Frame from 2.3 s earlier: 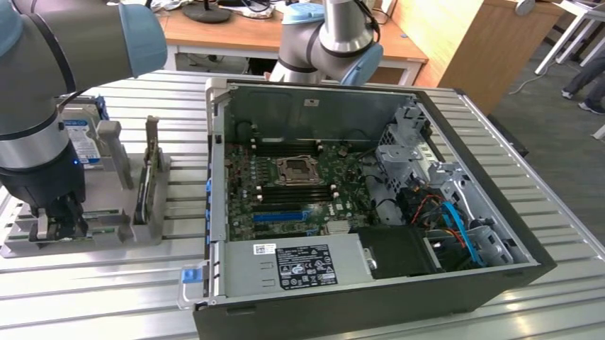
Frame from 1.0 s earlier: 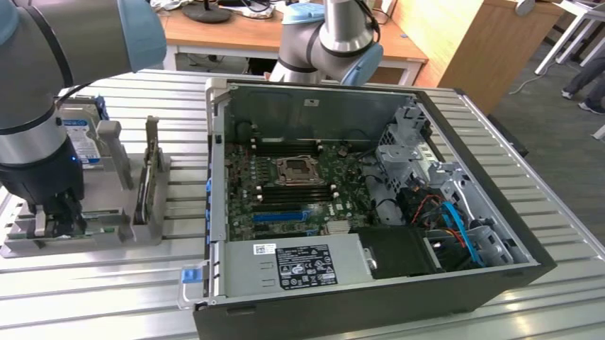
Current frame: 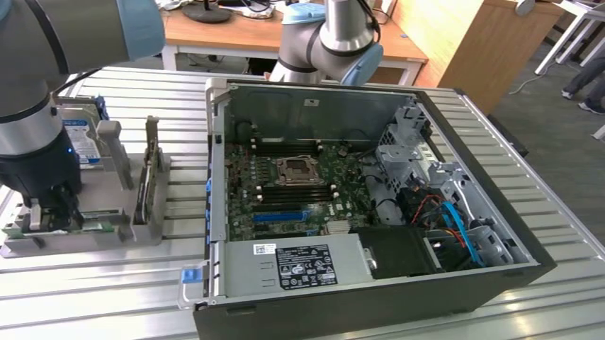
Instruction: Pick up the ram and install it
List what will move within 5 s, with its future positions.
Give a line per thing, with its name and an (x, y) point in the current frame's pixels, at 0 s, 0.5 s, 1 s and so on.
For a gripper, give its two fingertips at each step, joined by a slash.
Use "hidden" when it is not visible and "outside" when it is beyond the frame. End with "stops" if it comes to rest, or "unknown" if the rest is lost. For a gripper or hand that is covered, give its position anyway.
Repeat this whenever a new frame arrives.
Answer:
green RAM stick: (58, 229) (55, 225) (52, 221) (50, 218) (47, 213) (43, 206) (39, 199) (35, 193) (32, 187) (28, 182) (24, 175)
black robot gripper: (74, 228)/(75, 224) (71, 224)/(72, 220) (68, 220)/(69, 216) (65, 215)/(66, 212) (63, 210)/(63, 206) (59, 204)/(60, 200) (55, 197)/(57, 194) (50, 191)/(52, 187) (46, 185)/(48, 181) (42, 179)/(43, 175) (37, 172)/(39, 168)

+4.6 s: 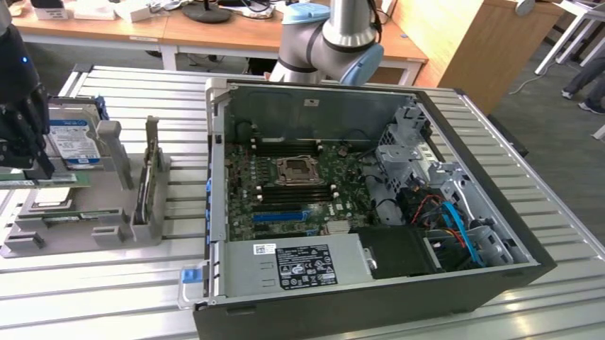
green RAM stick: (27, 180) (24, 174) (20, 168) (16, 161) (13, 155) (9, 148) (7, 143) (5, 138) (3, 133) (2, 128) (1, 126)
black robot gripper: (41, 178)/(43, 174) (36, 171)/(38, 167) (32, 164)/(34, 160) (28, 158)/(30, 154) (23, 151)/(26, 147) (20, 144)/(22, 140) (17, 139)/(20, 135) (14, 134)/(17, 130) (11, 129)/(14, 126) (8, 125)/(11, 121) (7, 122)/(9, 118)

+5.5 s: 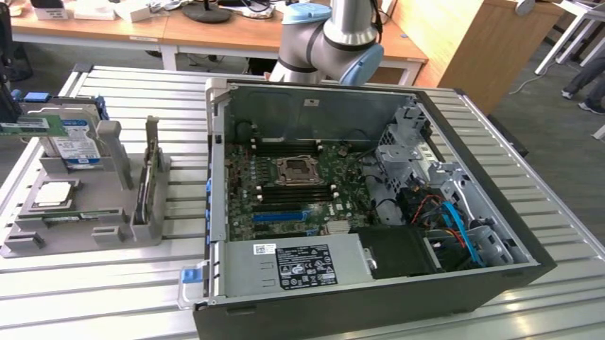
green RAM stick: (1, 126) (3, 126) (7, 126) (15, 126) (23, 126) (32, 126) (45, 126) (66, 126) (81, 127) (94, 127) (108, 127)
black robot gripper: (7, 122)/(9, 118) (11, 121)/(14, 117) (16, 121)/(19, 117) (26, 121)/(28, 117) (35, 121)/(38, 117) (44, 121)/(47, 117) (59, 121)/(62, 117) (84, 122)/(87, 118) (100, 122)/(102, 118) (113, 122)/(115, 119) (127, 123)/(129, 119)

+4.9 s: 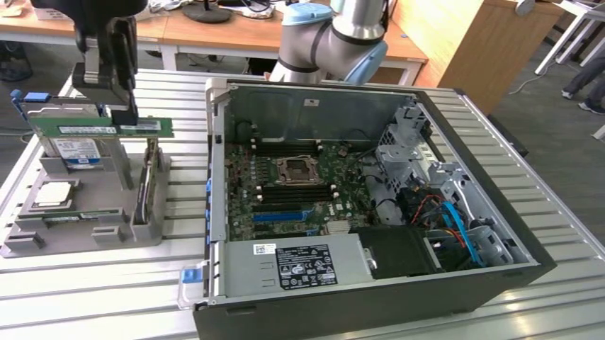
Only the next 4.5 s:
green RAM stick: (105, 127) (122, 127) (139, 127) (155, 128) (172, 128) (187, 128) (201, 129) (216, 129) (233, 129) (250, 129)
black robot gripper: (124, 123)/(126, 119) (142, 123)/(143, 119) (159, 124)/(161, 120) (177, 124)/(178, 120) (193, 124)/(194, 120) (207, 125)/(208, 121) (221, 125)/(222, 121) (237, 125)/(237, 121) (254, 125)/(254, 121) (271, 126)/(271, 122)

